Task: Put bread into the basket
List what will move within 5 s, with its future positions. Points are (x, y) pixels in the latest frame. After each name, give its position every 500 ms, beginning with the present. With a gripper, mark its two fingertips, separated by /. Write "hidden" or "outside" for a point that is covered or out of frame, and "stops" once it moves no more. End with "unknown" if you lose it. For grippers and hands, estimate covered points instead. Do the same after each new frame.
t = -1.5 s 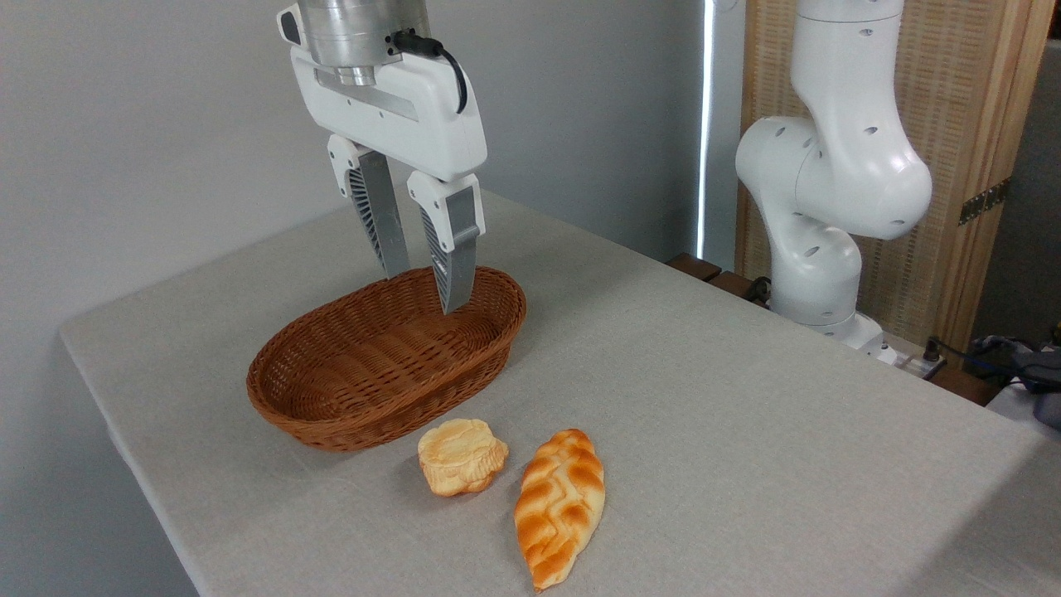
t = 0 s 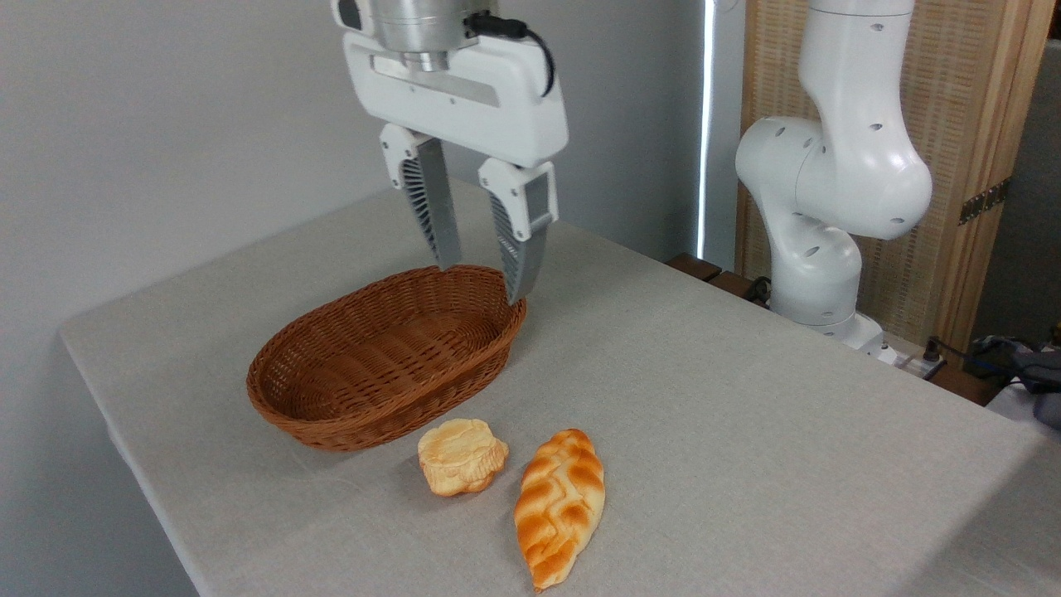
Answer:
braided golden bread loaf: (560, 504) (560, 504) (560, 504) (560, 504) (560, 504) (559, 504) (553, 502) (546, 500) (542, 493) (538, 483) (481, 445)
white gripper with grey fingers: (448, 269)/(514, 303) (467, 303)/(544, 338) (494, 360)/(566, 400) (520, 417)/(587, 462) (531, 439)/(596, 487) (539, 453)/(602, 503) (536, 458)/(597, 509) (531, 461)/(589, 513) (530, 458)/(578, 501) (533, 451)/(566, 479) (475, 414)/(505, 436)

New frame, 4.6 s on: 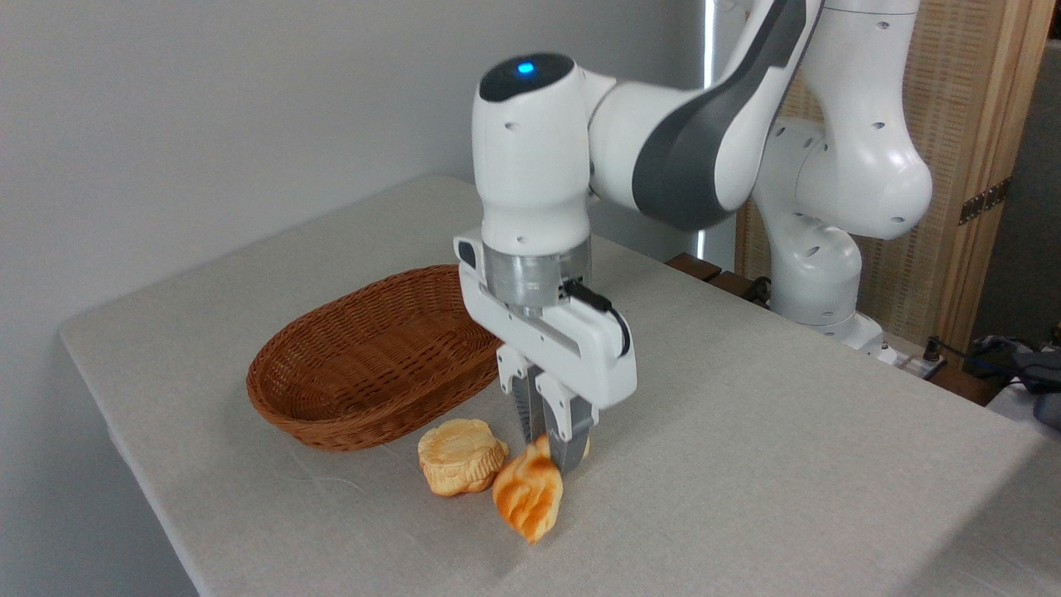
braided golden bread loaf: (537, 481) (466, 436) (396, 390) (325, 345) (327, 348) (340, 368) (371, 375) stops
white gripper with grey fingers: (534, 449)/(564, 474) (461, 405)/(491, 426) (388, 361)/(418, 378) (315, 317)/(345, 330) (310, 322)/(350, 335) (300, 327)/(361, 348) (297, 320)/(363, 345) (351, 300)/(412, 332) (393, 280)/(452, 317) stops

